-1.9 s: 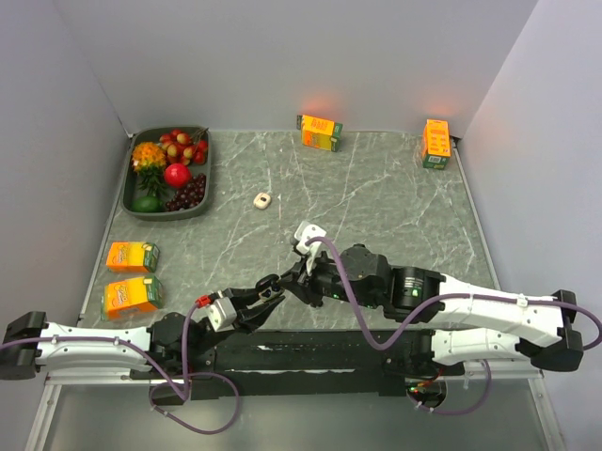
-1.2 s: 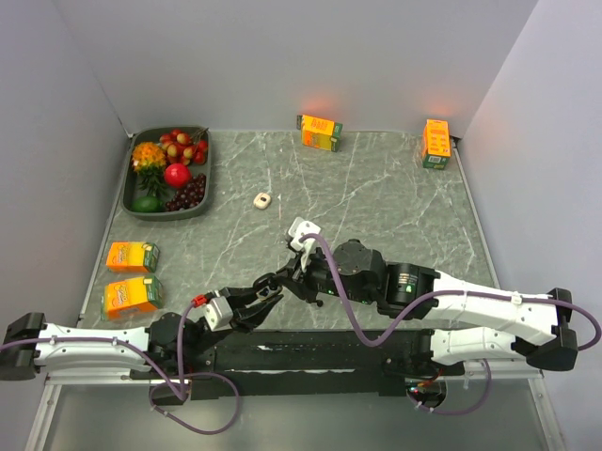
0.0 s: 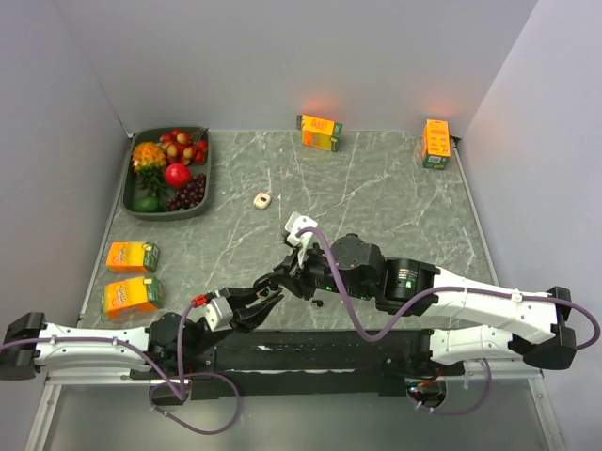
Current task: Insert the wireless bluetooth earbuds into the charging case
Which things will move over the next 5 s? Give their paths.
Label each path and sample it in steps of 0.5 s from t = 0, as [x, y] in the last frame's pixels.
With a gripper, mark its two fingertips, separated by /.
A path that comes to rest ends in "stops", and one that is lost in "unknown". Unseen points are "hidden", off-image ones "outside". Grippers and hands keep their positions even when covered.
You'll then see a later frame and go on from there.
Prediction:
robot's right gripper: [270, 275]/[273, 270] [269, 280]/[272, 275] [271, 286]/[275, 275] [271, 280]/[279, 267] [270, 282]/[279, 270] [270, 280]/[276, 273] [272, 282]/[274, 279] [275, 291]/[276, 288] [281, 299]/[285, 279] [272, 283]/[279, 270] [266, 282]/[273, 270]

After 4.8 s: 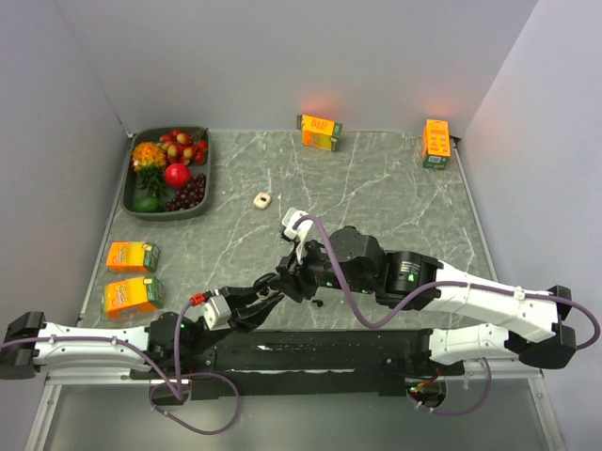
robot's right gripper: [268, 282]/[275, 269] [266, 281]/[273, 271] [268, 282]/[273, 272] [265, 288]/[276, 271] [278, 269]/[286, 257] [269, 279]/[276, 270] [267, 281]/[276, 268] [267, 280]/[276, 267] [269, 276]/[274, 269] [270, 279]/[272, 275] [273, 288]/[274, 284]

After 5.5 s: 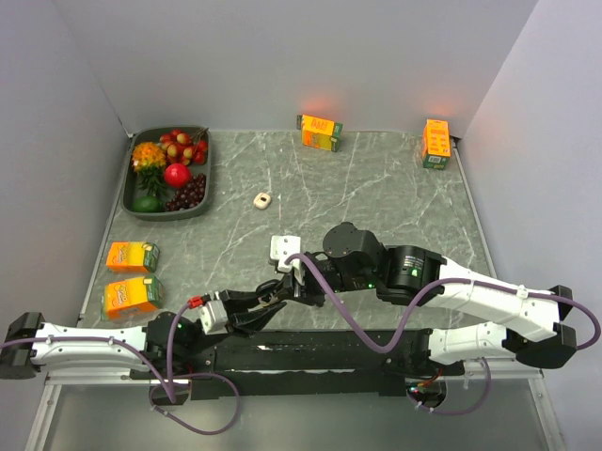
black charging case: [270, 291] [266, 285] [258, 276] [254, 275] stops
black earbud: hidden [272, 286] [264, 278] [261, 277] stops
robot's left gripper: [280, 290]/[285, 300] [277, 285]/[282, 294] [267, 274]/[273, 282] [264, 275]/[270, 282] stops
robot's right gripper: [276, 295]/[276, 290] [288, 302]/[289, 285] [311, 267]/[319, 259] [317, 304]/[328, 298] [316, 303]/[328, 300] [317, 304]/[328, 301] [321, 293]/[321, 293] [318, 274]/[326, 269] [309, 294]/[321, 285] stops

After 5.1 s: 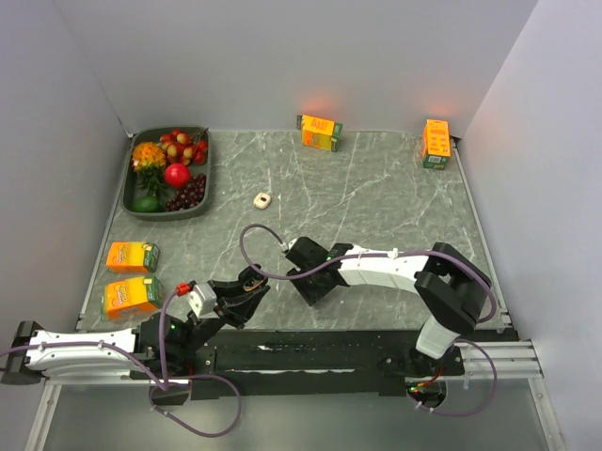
black earbud: hidden hidden [316, 297] [316, 297] [316, 297] [316, 297] [316, 297] [316, 297] [316, 295] [315, 271] [310, 231]
robot's left gripper: [263, 278]/[269, 285] [264, 279]/[269, 286] [264, 279]/[269, 286] [264, 279]/[269, 286] [264, 279]/[270, 286] [264, 279]/[270, 286] [264, 279]/[269, 286] [264, 279]/[269, 286] [264, 279]/[270, 286] [263, 277]/[269, 283] [260, 267]/[267, 273]
robot's right gripper: [309, 300]/[321, 290] [308, 297]/[320, 288] [303, 295]/[317, 287] [308, 297]/[320, 290] [308, 296]/[320, 290] [307, 293]/[318, 288] [308, 295]/[318, 289] [311, 293]/[316, 291] [312, 293]/[316, 291] [312, 275]/[315, 274] [312, 227]/[316, 225]

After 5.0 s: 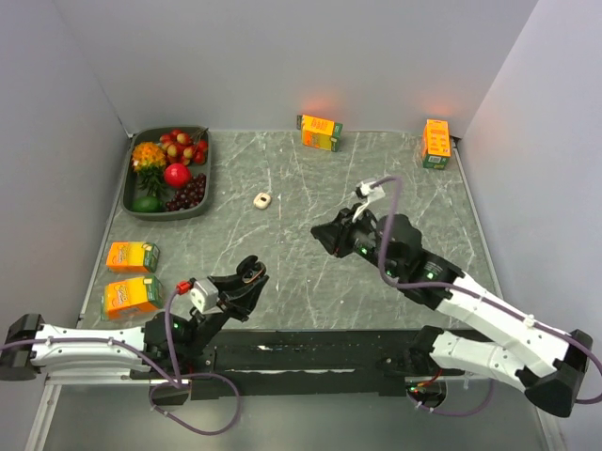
black earbud: [312, 230] [283, 241] [252, 257] hidden hidden hidden hidden hidden hidden [246, 271] [249, 272]
robot's left gripper: [261, 268]/[267, 274] [255, 256]/[262, 261] [258, 261]/[265, 266] stops
robot's right gripper: [313, 228]/[317, 226] [290, 239]/[294, 235] [250, 258]/[253, 254] [236, 263]/[238, 258] [233, 265]/[236, 260] [233, 262]/[236, 258] [233, 267]/[236, 262] [236, 268]/[239, 264] [237, 268]/[241, 264] [237, 275]/[247, 261] [251, 263]/[265, 246]

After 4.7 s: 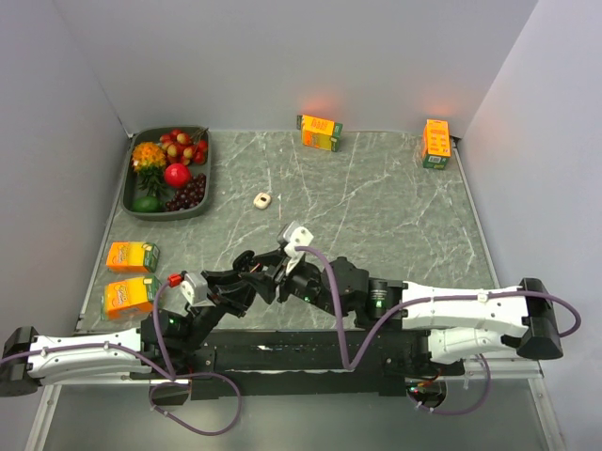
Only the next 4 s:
black charging case: [246, 264] [252, 266] [257, 268] [258, 271] hidden [274, 248] [311, 221] [314, 214] [309, 212]
robot's left gripper: [259, 264]/[265, 270] [261, 265]/[267, 271] [268, 269]/[274, 275] [269, 270]/[275, 277] [271, 272]/[277, 279] [275, 249]/[281, 252] [321, 227]/[325, 226] [320, 223]/[325, 222] [307, 227]/[327, 221]
robot's right gripper: [242, 272]/[254, 257] [252, 256]/[262, 243] [243, 228]/[247, 223] [244, 258]/[247, 253] [253, 272]/[257, 266] [306, 232]/[322, 225] [320, 238]/[337, 232] [329, 230]/[346, 225] [329, 230]/[346, 225]

